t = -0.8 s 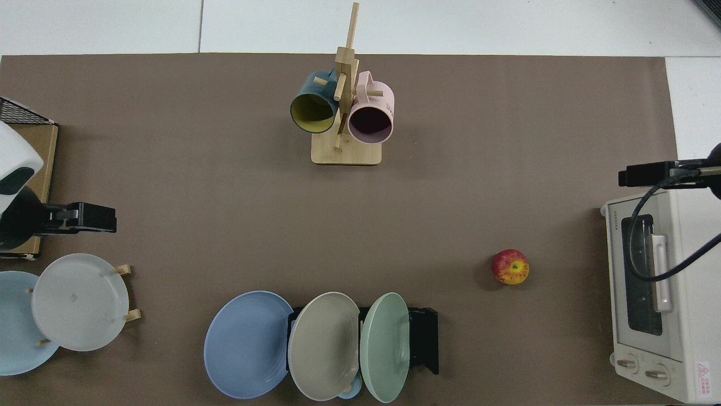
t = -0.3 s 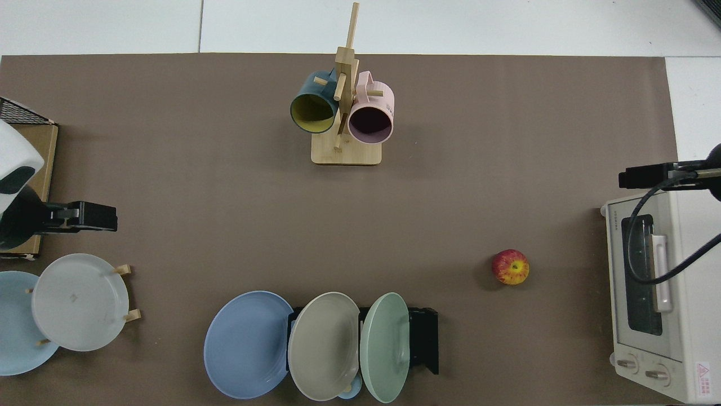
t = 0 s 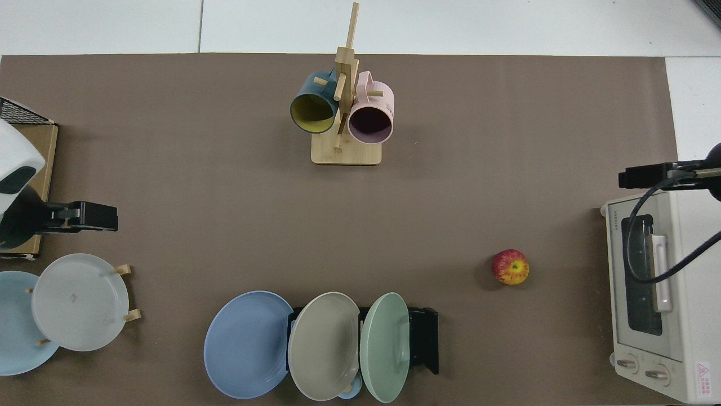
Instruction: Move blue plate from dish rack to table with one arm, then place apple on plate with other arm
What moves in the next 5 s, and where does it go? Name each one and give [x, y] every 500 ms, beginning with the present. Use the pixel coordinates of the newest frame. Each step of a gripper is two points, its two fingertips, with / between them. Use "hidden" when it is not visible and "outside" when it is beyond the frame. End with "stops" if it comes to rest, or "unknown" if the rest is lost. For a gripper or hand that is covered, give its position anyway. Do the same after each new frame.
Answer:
blue plate: [248, 344] [248, 344] [248, 344] [248, 344] [248, 344] [248, 344] [253, 338] [230, 292] [271, 233] [334, 223] [355, 230]
red and yellow apple: [510, 267] [510, 267] [510, 267] [510, 267] [510, 267] [510, 267] [510, 267] [510, 266] [512, 251] [527, 231] [541, 223]
robot's left gripper: [111, 224]/[46, 228] [110, 223]/[46, 228] [149, 237]/[85, 241] [216, 299]/[158, 303] [223, 310]/[170, 315] [231, 322]/[190, 325] [213, 329]/[205, 330] [197, 316]/[193, 316] [222, 228]/[218, 230] [304, 238]/[302, 240] [317, 243]/[315, 244]
robot's right gripper: [682, 180]/[624, 181] [668, 185]/[611, 187] [618, 218]/[568, 210] [565, 224]/[518, 221] [547, 236]/[504, 234] [541, 251]/[499, 249] [533, 261]/[493, 259] [524, 266]/[486, 264] [518, 252]/[490, 251] [541, 226]/[508, 225] [551, 218]/[517, 217]

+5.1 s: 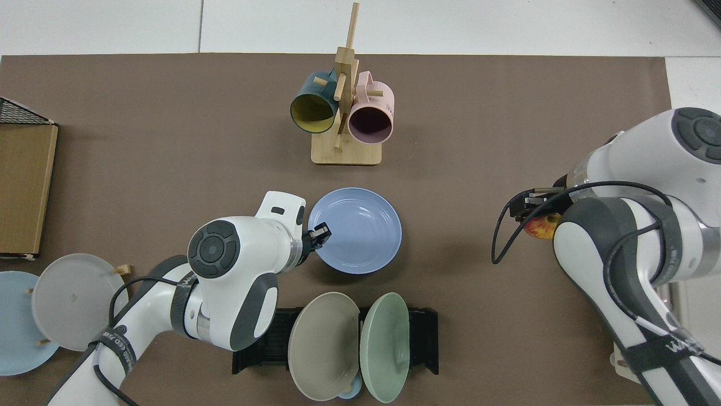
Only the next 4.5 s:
red and yellow apple: [542, 222] [527, 224] [462, 232] [387, 238] hidden hidden [355, 239] stops
robot's left gripper: [317, 242]/[315, 244] [316, 233]/[294, 244] [243, 222]/[194, 230] [151, 209]/[92, 217] [126, 214]/[65, 218] stops
robot's right gripper: [551, 218]/[517, 217] [538, 218]/[505, 218] [471, 224]/[438, 224] [403, 232]/[371, 230] [375, 234]/[346, 232] [373, 237]/[336, 234] [398, 220]/[357, 215] [504, 181]/[457, 179] [600, 170]/[551, 169] [642, 179]/[585, 179]

